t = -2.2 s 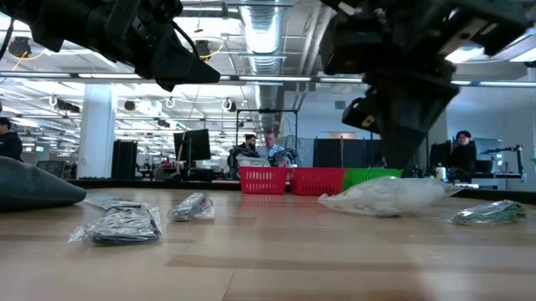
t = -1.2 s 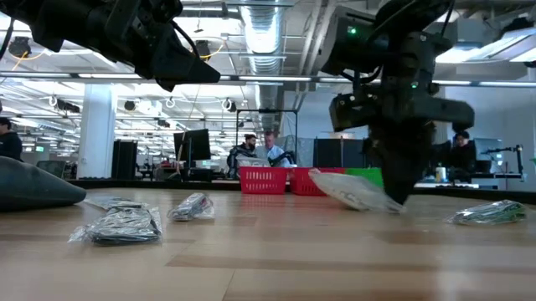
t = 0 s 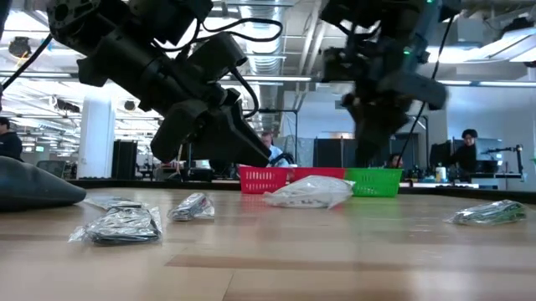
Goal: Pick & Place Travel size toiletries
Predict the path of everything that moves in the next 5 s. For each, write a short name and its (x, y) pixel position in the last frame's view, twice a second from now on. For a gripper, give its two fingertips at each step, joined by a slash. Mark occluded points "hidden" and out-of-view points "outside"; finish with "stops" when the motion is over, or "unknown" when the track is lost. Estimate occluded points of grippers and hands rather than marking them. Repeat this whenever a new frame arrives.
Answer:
narrow plastic-wrapped toiletry packet: (192, 207) (192, 207) (192, 207) (203, 207) (220, 206) stops
robot's left gripper: (269, 154)/(267, 161) (269, 157)/(266, 164) (270, 154)/(267, 163) (279, 173)/(275, 185) (298, 168)/(297, 182) (300, 166)/(300, 172) (278, 114)/(278, 114) (269, 146)/(266, 150) (285, 166)/(278, 185) (278, 176)/(275, 185) (273, 184)/(273, 184)
robot's right gripper: (355, 166)/(355, 166) (338, 185)/(338, 185) (345, 206)/(345, 206) (339, 205)/(339, 205) (339, 205)/(339, 205) (337, 204)/(337, 204) (326, 192)/(326, 192) (325, 168)/(325, 168) (323, 178)/(323, 178) (327, 190)/(327, 190) (328, 180)/(328, 180)

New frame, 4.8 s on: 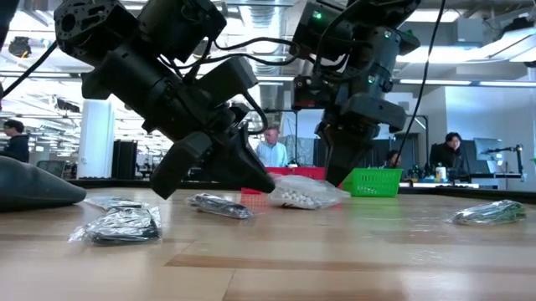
clear vanity pack bag: (302, 192) (306, 182) (293, 111) (266, 37) (249, 24) (243, 9) (238, 1) (239, 1) (246, 5) (250, 9) (250, 15)
robot's left gripper: (273, 185)/(273, 186) (275, 179)/(275, 179) (261, 80)/(261, 80) (241, 2)/(241, 2) outside outside outside outside outside outside outside
robot's right gripper: (327, 190)/(327, 190) (321, 142)/(321, 142) (309, 67)/(309, 67) (301, 14)/(301, 15) (294, 51)/(294, 58) (295, 21)/(296, 33) outside/(289, 12) outside outside outside outside

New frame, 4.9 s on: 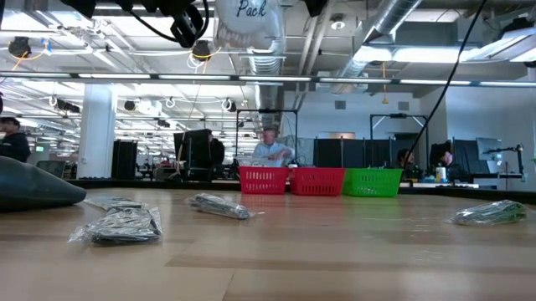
clear vanity pack bag: (249, 11) (256, 33) (264, 65) (260, 108) (258, 144) (261, 154) (255, 159) (253, 162) stops
robot's left gripper: outside (227, 23)/(225, 14) (215, 43)/(219, 27) (210, 37)/(212, 21) (210, 37)/(212, 21) (211, 34)/(213, 19) stops
robot's right gripper: outside (260, 8)/(260, 8) (265, 42)/(265, 42) (262, 81)/(262, 81) (261, 137)/(261, 137) (262, 136)/(262, 136) (256, 142)/(256, 142) (254, 138)/(254, 138) (266, 160)/(266, 160) (264, 160)/(264, 160) (256, 150)/(256, 150)

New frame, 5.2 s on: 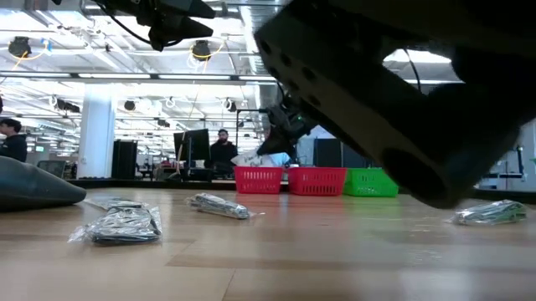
narrow plastic-wrapped toiletry packet: (220, 206) (220, 206) (220, 206) (220, 206) (220, 206) (220, 206) (220, 206) (224, 200) (240, 151) (250, 64) hidden
robot's left gripper: (212, 31)/(214, 16) (212, 31)/(214, 16) (212, 31)/(214, 16) (212, 28)/(210, 10) (192, 101)/(179, 92) (205, 136)/(179, 140) (225, 183)/(202, 192) (218, 210)/(209, 213) (235, 164)/(233, 164) (238, 19)/(236, 15) outside
robot's right gripper: (258, 152)/(258, 152) (264, 149)/(269, 158) (269, 100)/(272, 113) (295, 63)/(290, 86) (342, 86)/(331, 112) (364, 77)/(343, 97) (354, 47)/(338, 62) (318, 9)/(321, 15) (306, 31)/(310, 44) outside outside

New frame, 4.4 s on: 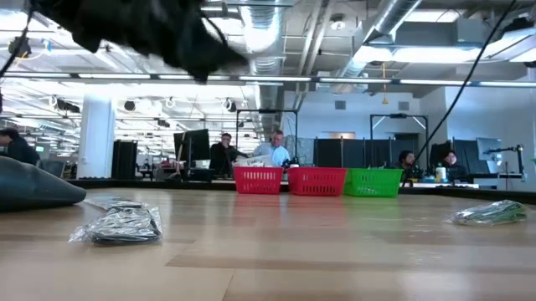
narrow plastic-wrapped toiletry packet: (250, 64) hidden hidden hidden hidden hidden hidden hidden (357, 155) (360, 164) (364, 175)
robot's left gripper: (247, 62)/(245, 60) outside outside outside outside outside outside outside stops
robot's right gripper: outside outside outside outside outside outside outside (315, 68)/(317, 69) (341, 145)/(343, 146) (353, 166)/(356, 166) (359, 176)/(362, 176)

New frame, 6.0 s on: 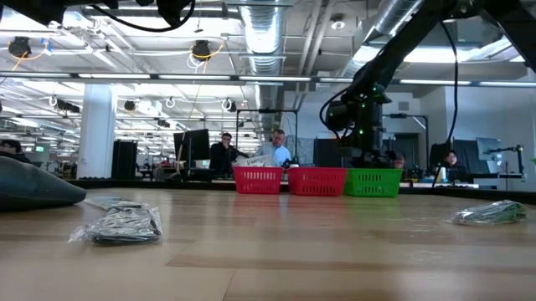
flat plastic-wrapped toiletry packet: (116, 204) (116, 204) (116, 204) (116, 204) (116, 204) (165, 203) (195, 202) (223, 202) (235, 202) stops
robot's left gripper: outside outside (212, 23)/(206, 12) (176, 78)/(176, 78) (135, 185)/(135, 185) (188, 197)/(188, 197) (194, 176)/(194, 176) (235, 204)/(235, 204) (246, 170)/(246, 170) (208, 190)/(208, 190) (219, 170)/(219, 170)
robot's right gripper: (367, 192)/(372, 191) (346, 171)/(359, 171) (330, 141)/(340, 143) (310, 61)/(317, 72) outside (288, 10)/(289, 37) (281, 51)/(285, 69) (274, 99)/(281, 107) (281, 106)/(288, 112) (285, 110)/(292, 112) (283, 92)/(289, 105)

